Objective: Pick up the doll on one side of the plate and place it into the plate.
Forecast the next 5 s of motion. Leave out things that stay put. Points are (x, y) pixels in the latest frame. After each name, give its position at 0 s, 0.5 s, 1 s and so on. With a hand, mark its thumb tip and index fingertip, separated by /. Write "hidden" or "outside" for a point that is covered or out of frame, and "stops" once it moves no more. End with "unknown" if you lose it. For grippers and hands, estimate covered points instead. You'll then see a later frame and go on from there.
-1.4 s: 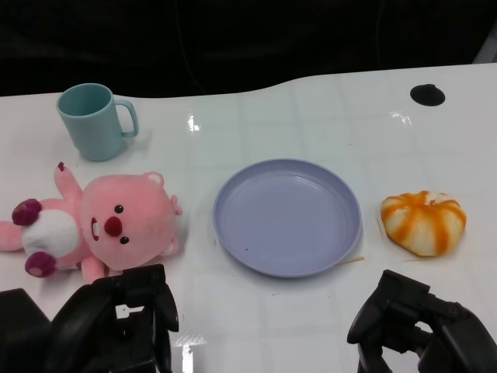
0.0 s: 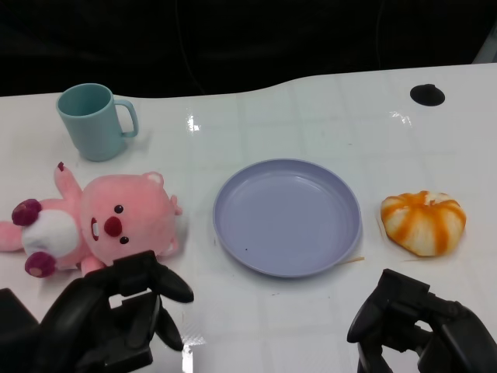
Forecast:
pink plush doll: (96, 226) (96, 226) (96, 226) (97, 224) (98, 223) (101, 221) (109, 215) (141, 183) (185, 164) (227, 179) (269, 194)
left robot hand: (180, 348)/(192, 298) (154, 261)/(174, 203) (104, 259)/(113, 155) (97, 256)/(101, 170) (91, 253)/(89, 185) (88, 250)/(85, 196) (95, 240)/(90, 192) (124, 212)/(118, 161) (162, 195)/(160, 140) (197, 206)/(203, 150) (232, 216)/(245, 160)

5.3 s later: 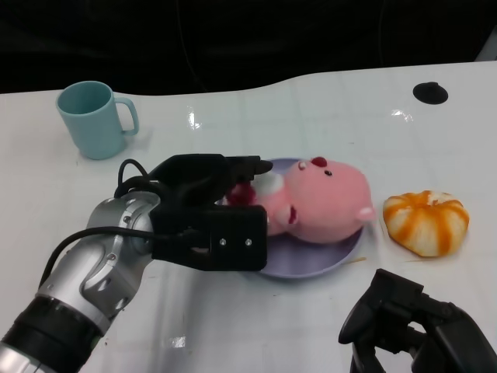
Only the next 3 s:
left robot hand: (253, 222)/(271, 166) (239, 230)/(258, 157) (220, 245)/(238, 165) (200, 302)/(216, 241) (177, 355)/(196, 291) (177, 366)/(195, 302) (178, 367)/(194, 305)
right robot hand: (355, 371)/(341, 341) (355, 371)/(341, 340) (354, 371)/(340, 338) (353, 371)/(338, 336) (356, 371)/(342, 337) (364, 371)/(350, 339) (365, 371)/(351, 342)

